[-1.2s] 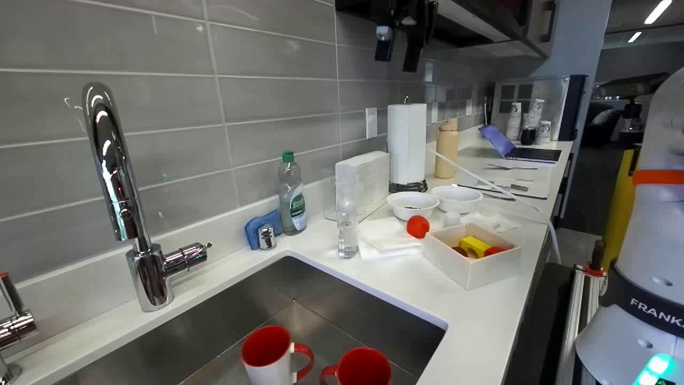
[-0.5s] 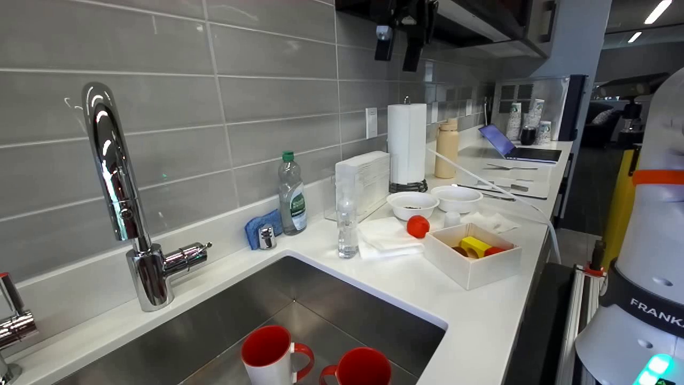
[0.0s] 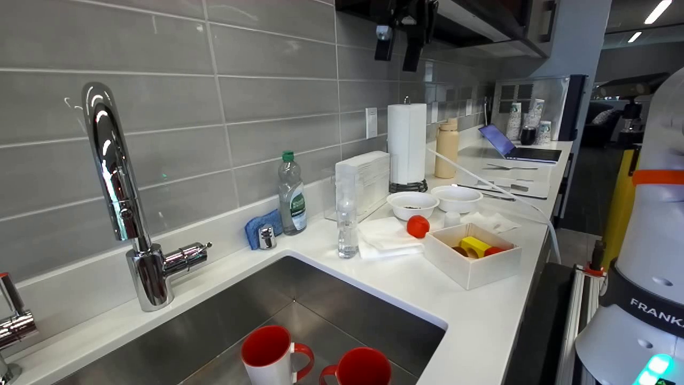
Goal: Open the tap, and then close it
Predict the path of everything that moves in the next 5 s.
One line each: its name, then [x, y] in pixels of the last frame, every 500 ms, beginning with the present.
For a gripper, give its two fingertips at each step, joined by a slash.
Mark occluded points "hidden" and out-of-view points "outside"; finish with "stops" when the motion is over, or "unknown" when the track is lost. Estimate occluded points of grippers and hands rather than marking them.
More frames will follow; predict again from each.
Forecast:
gripper: [408, 72]/[383, 63] [390, 93]/[361, 91] [332, 147]/[296, 153] [296, 181]/[255, 184] [269, 205]/[226, 208] [252, 230]/[208, 235] [245, 239]/[202, 245] [249, 241]/[206, 248] [255, 236]/[214, 244] [260, 230]/[221, 238] [268, 222]/[231, 232]

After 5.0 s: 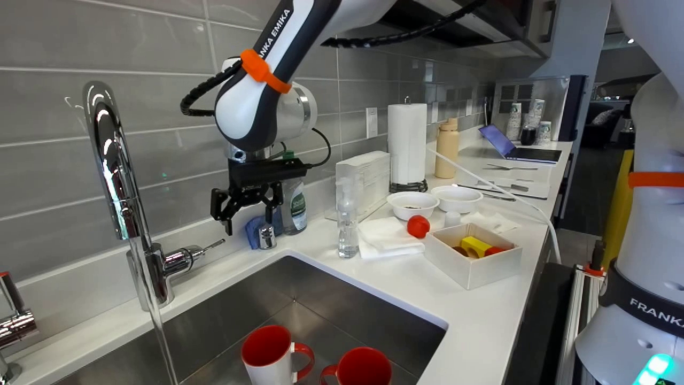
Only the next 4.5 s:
gripper: [268, 222]/[231, 232] [267, 223]/[231, 235] [268, 225]/[232, 237] [269, 227]/[233, 239] [266, 229]/[229, 242] [266, 231]/[228, 242] [254, 241]/[213, 252] [237, 245]/[192, 256] [244, 220]/[199, 226] [275, 186]/[234, 191]

